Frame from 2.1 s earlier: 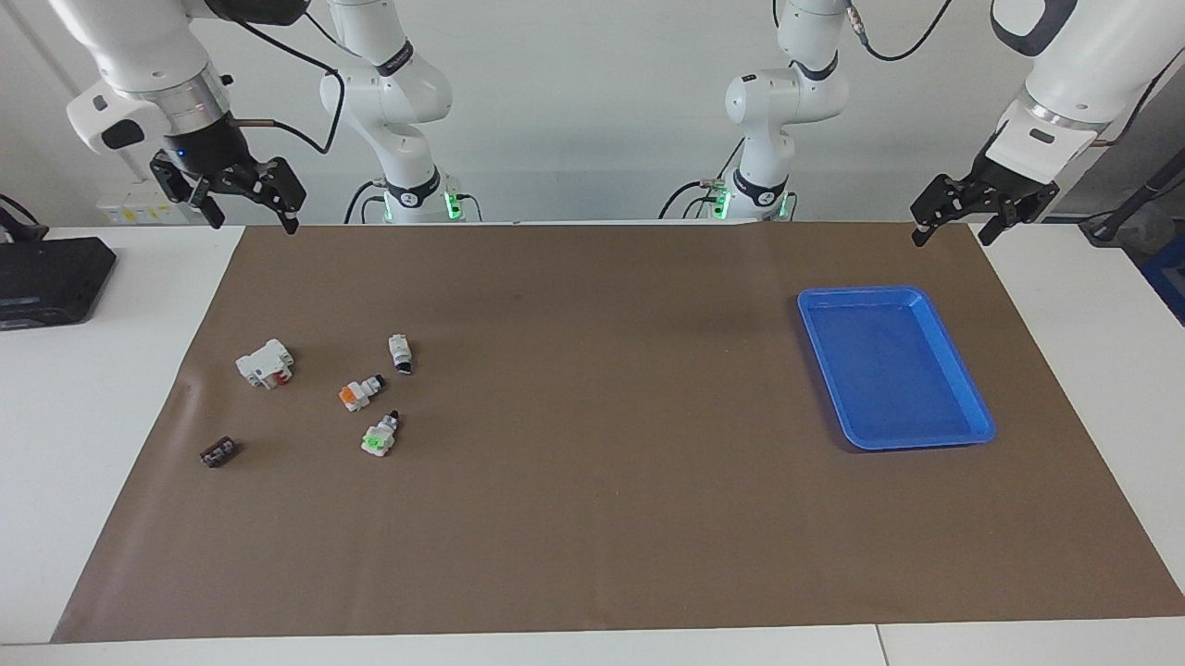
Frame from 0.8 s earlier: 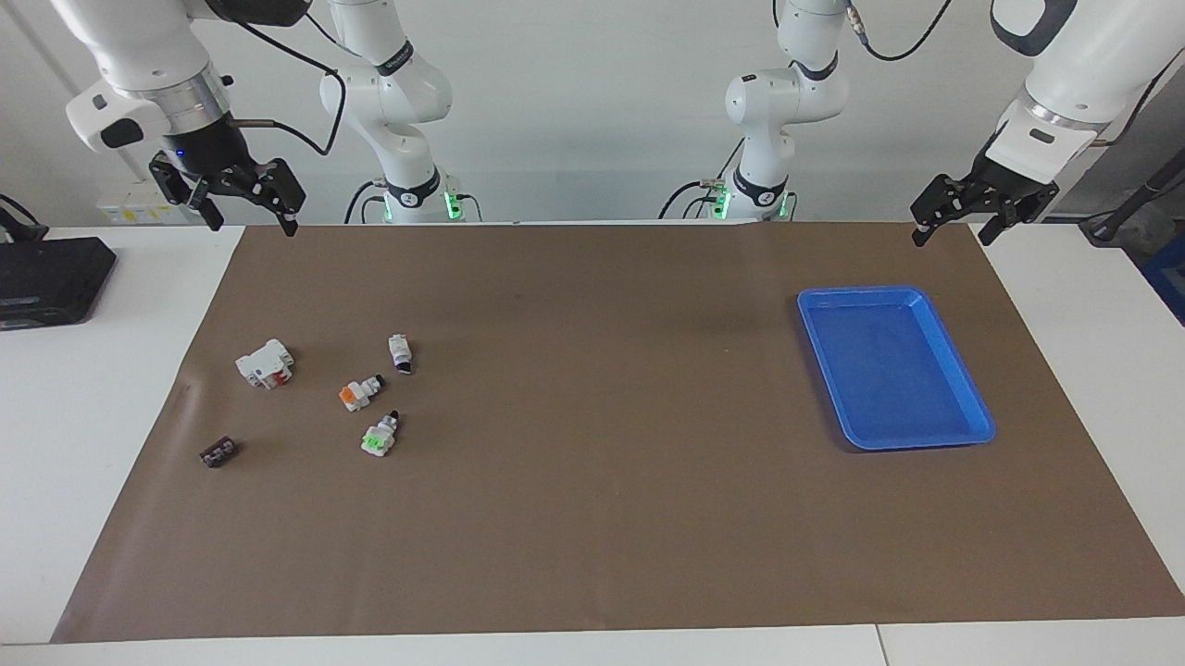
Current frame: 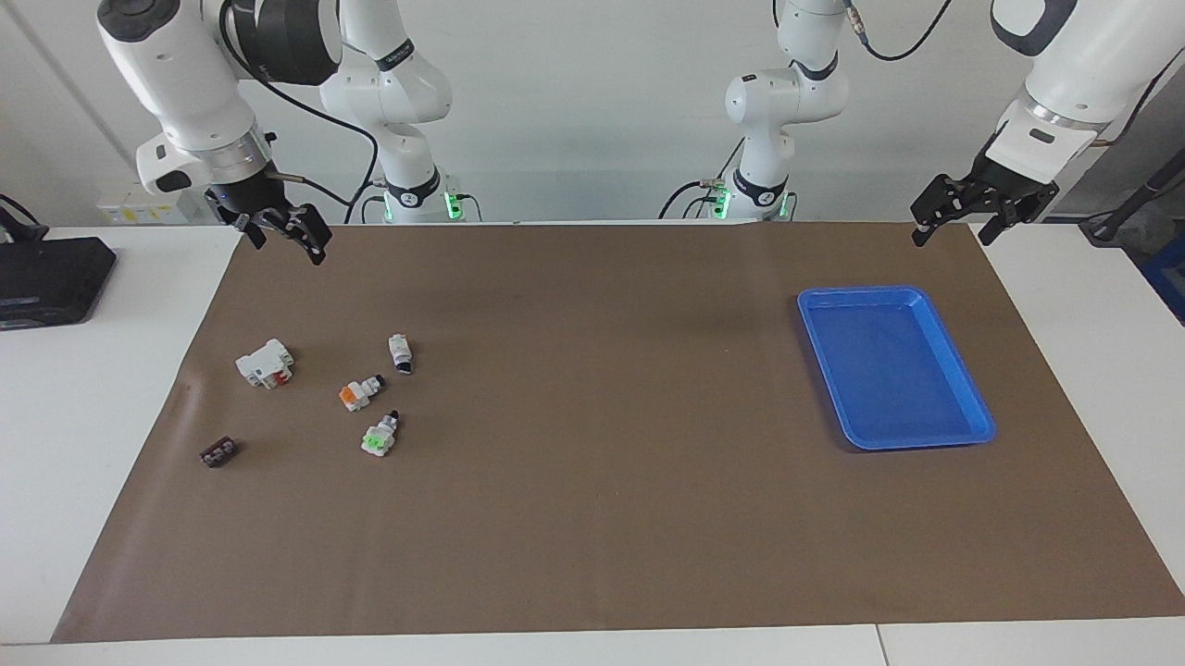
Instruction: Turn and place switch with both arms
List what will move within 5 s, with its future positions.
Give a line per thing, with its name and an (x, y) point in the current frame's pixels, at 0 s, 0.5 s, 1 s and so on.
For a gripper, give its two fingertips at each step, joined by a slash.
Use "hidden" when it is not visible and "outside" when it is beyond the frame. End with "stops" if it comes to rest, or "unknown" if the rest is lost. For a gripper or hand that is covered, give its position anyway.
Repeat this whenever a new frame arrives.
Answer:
white and green rotary switch with black knob: (400, 353) (400, 353) (400, 353) (400, 353) (400, 353) (400, 353) (410, 353) (446, 353) (524, 333) (591, 303) (657, 283)
robot's left gripper: (923, 241)/(985, 240) (923, 241)/(985, 240) (923, 241)/(985, 240) (923, 241)/(985, 240) (923, 241)/(985, 240) (923, 241)/(985, 240) (923, 241)/(985, 240) (923, 241)/(985, 240) (921, 241)/(983, 240) (889, 242)/(952, 244) (813, 241)/(869, 252)
robot's right gripper: (262, 245)/(317, 261) (310, 301)/(369, 287) (380, 347)/(425, 323) (377, 356)/(419, 331) (386, 355)/(425, 334) (391, 361)/(424, 342) (402, 364)/(417, 356) (443, 366)/(453, 354) (537, 346)/(543, 331) (601, 320)/(605, 305) (669, 300)/(673, 285)

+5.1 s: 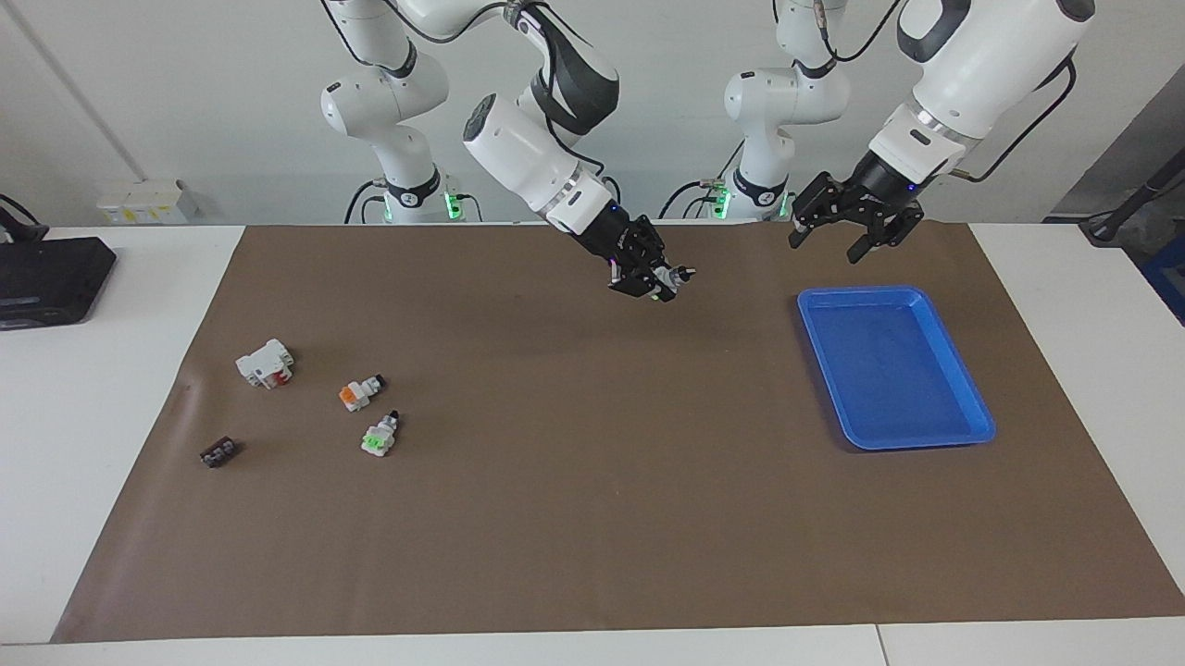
robot's left gripper: (802, 243)/(856, 256) (759, 252)/(801, 267) (760, 261)/(783, 250) (777, 272)/(768, 237) (736, 245)/(726, 214) (736, 250)/(724, 221) (748, 287)/(734, 258) (714, 287)/(702, 258) (711, 271)/(702, 242) stops

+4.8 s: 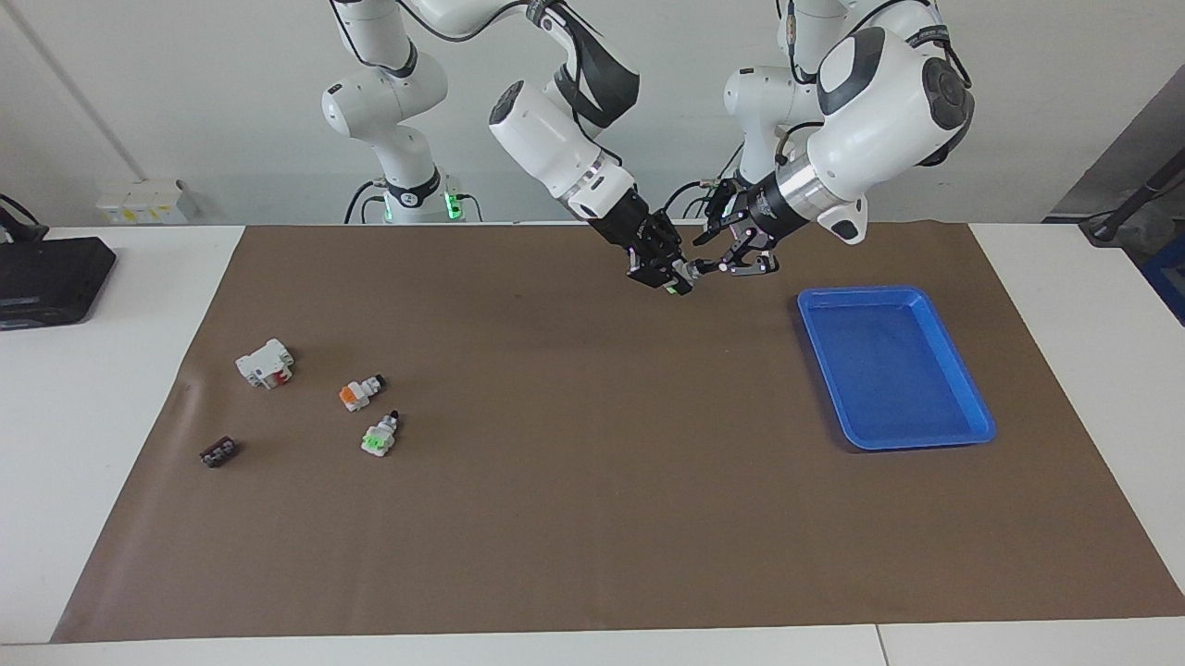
white and green rotary switch with black knob: (685, 274) (685, 274) (685, 274) (678, 278) (672, 280) (670, 281) (671, 279) (672, 275) (675, 272) (680, 271) (741, 295)
robot's left gripper: (711, 269)/(700, 245) (711, 269)/(706, 258) (710, 268)/(707, 262) (703, 274)/(701, 268) (695, 278)/(696, 273) (691, 278)/(695, 275) (689, 277)/(694, 277) (691, 273)/(696, 273) (693, 269)/(698, 269) (681, 249)/(686, 250) (757, 281)/(762, 282)

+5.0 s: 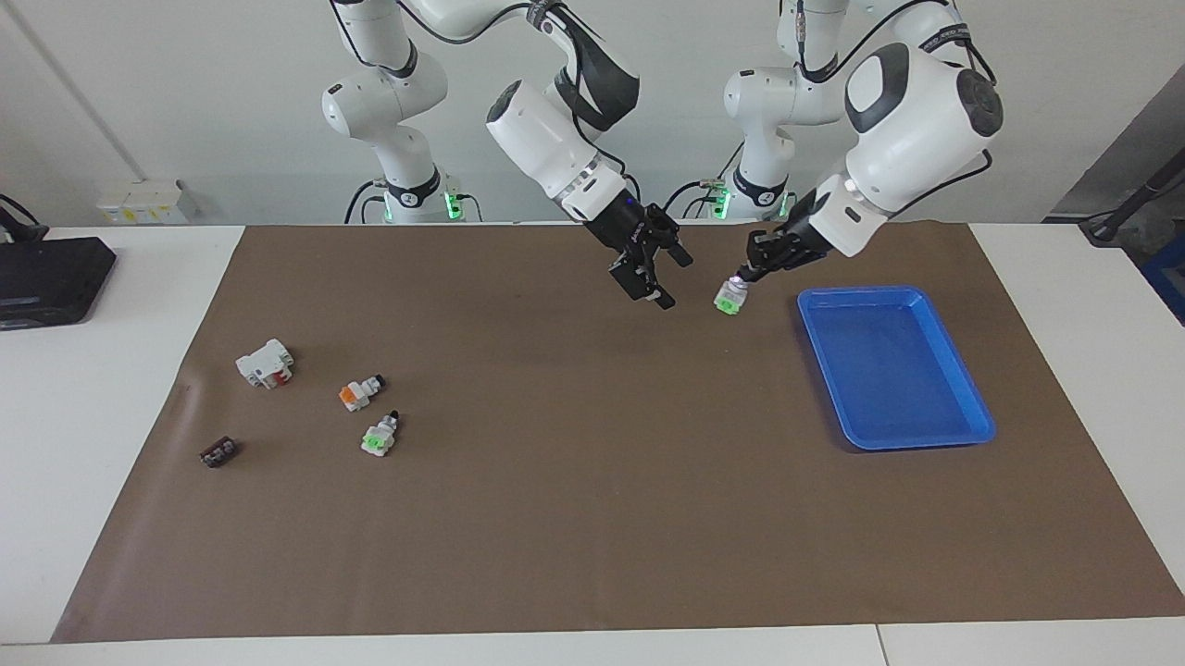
white and green rotary switch with black knob: (733, 292) (847, 327) (904, 322) (917, 325) (922, 330) stops
robot's left gripper: (747, 278)/(753, 278) (868, 311)/(874, 311) (917, 307)/(922, 308) (928, 311)/(934, 312) (930, 323)/(935, 323) (938, 321)/(944, 321) (939, 321)/(947, 321) (950, 320)/(968, 320) (951, 326)/(973, 327) (889, 299)/(912, 300) (883, 240)/(932, 242)
robot's right gripper: (672, 307)/(689, 268) (637, 330)/(662, 290) (512, 387)/(558, 346) (395, 421)/(452, 384) (361, 388)/(424, 360) (302, 325)/(372, 314) (247, 252)/(315, 256) (209, 226)/(274, 235) (229, 233)/(294, 240) (219, 232)/(287, 238) (240, 234)/(308, 239)

